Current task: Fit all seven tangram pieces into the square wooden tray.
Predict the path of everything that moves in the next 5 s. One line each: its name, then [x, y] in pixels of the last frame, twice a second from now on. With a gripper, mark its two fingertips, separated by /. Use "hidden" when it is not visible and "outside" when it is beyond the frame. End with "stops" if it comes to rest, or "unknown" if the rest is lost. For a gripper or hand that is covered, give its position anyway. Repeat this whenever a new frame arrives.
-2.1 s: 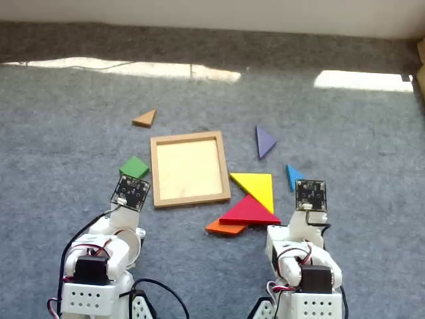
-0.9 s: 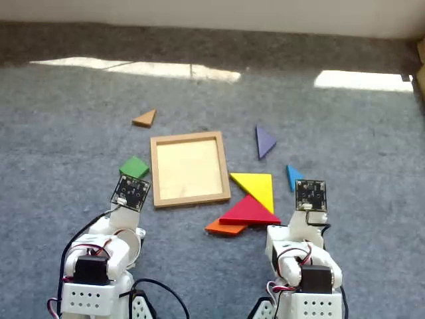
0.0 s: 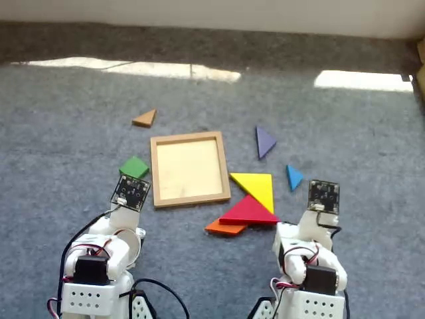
large yellow triangle: [258, 187] [258, 187] [258, 187] [258, 187] [258, 187] [259, 187] [262, 187] [268, 187] stops
right gripper: [302, 235]/[307, 235] [317, 215]/[323, 216] [260, 192]/[267, 190] [248, 194]/[268, 184] [247, 191]/[273, 178] [248, 191]/[274, 179] [253, 190]/[273, 181] [259, 184]/[274, 179] [258, 169]/[274, 166] [259, 170]/[276, 172] [261, 175]/[278, 186]

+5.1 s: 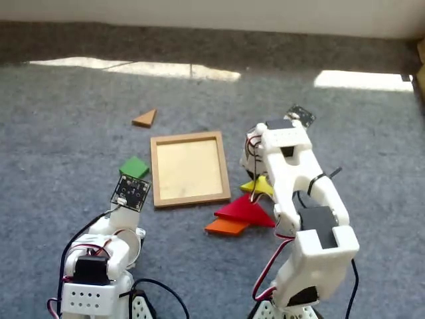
large yellow triangle: [270, 185] [270, 183] [277, 177] [266, 164] [220, 150] [177, 159] [177, 165] [178, 162] [171, 165] [167, 167] [167, 167]
right gripper: [262, 175]/[279, 189] [262, 177]/[277, 190] [273, 174]/[280, 179] [263, 164]/[271, 167] [220, 155]/[227, 155] [176, 165]/[184, 163] [182, 165]/[192, 163] [194, 155]/[208, 156] [184, 165]/[197, 163] [189, 177]/[202, 173] [217, 194]/[232, 187]

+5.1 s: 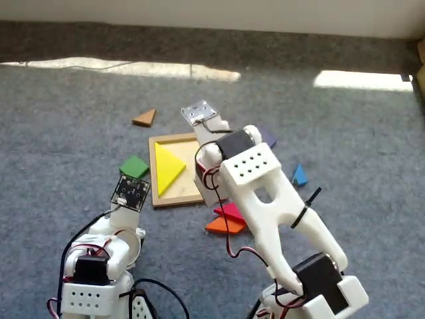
large red triangle: [247, 213] [247, 211] [248, 209] [250, 203] [238, 180] [207, 169] [198, 174] [200, 175] [200, 175] [193, 180] [187, 185]
orange parallelogram: [228, 225] [227, 223] [224, 225] [221, 234] stops
right gripper: [222, 197]/[238, 190] [228, 207]/[248, 197] [234, 213]/[256, 203] [244, 207]/[254, 203] [236, 184]/[243, 183] [204, 169]/[211, 171] [193, 172]/[201, 176] [198, 160]/[212, 165] [221, 160]/[236, 160] [203, 176]/[218, 175] [193, 189]/[207, 186]

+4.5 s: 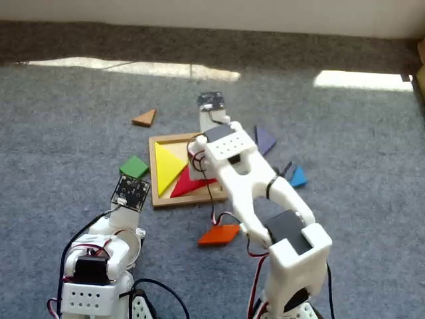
orange parallelogram: [220, 235] [220, 235] [220, 235] [220, 235] [220, 235] hidden [211, 230] hidden hidden hidden [209, 179]
right gripper: [203, 176]/[218, 175] [193, 189]/[207, 186] [237, 167]/[251, 165] [247, 176]/[262, 173] [226, 220]/[240, 212] [213, 249]/[228, 229] [214, 241]/[228, 225] [211, 240]/[223, 226] [208, 240]/[218, 228] [207, 223]/[217, 213] [208, 197]/[219, 189]

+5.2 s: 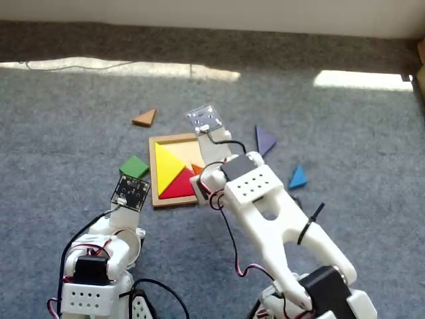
orange parallelogram: [209, 179] [210, 169] stops
small blue triangle: [298, 178] [298, 178] [298, 178] hidden hidden [298, 178] [298, 178] [297, 178] [293, 175] [290, 171] hidden
right gripper: [209, 186]/[220, 179] [205, 174]/[218, 172] [203, 174]/[218, 171] [248, 161]/[265, 162] [269, 164]/[288, 167] [284, 172]/[305, 176] [288, 173]/[310, 179] [289, 175]/[307, 179] [288, 171]/[302, 175] [281, 166]/[294, 170] [253, 161]/[265, 165]

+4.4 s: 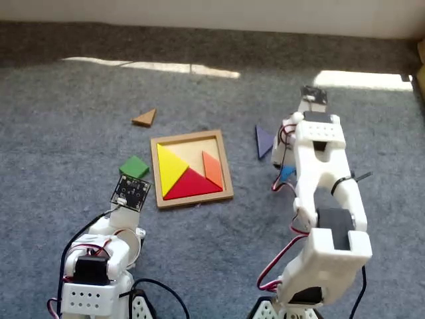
small blue triangle: [290, 171] hidden hidden hidden hidden hidden hidden [181, 151] stops
right gripper: [286, 167]/[299, 171] [258, 162]/[271, 166] [230, 157]/[243, 161] [203, 152]/[214, 156] [191, 150]/[202, 156] [179, 148]/[189, 156] [190, 141]/[203, 150] [222, 153]/[236, 155] [270, 189]/[283, 193] [298, 218]/[310, 223] [299, 226]/[306, 229]

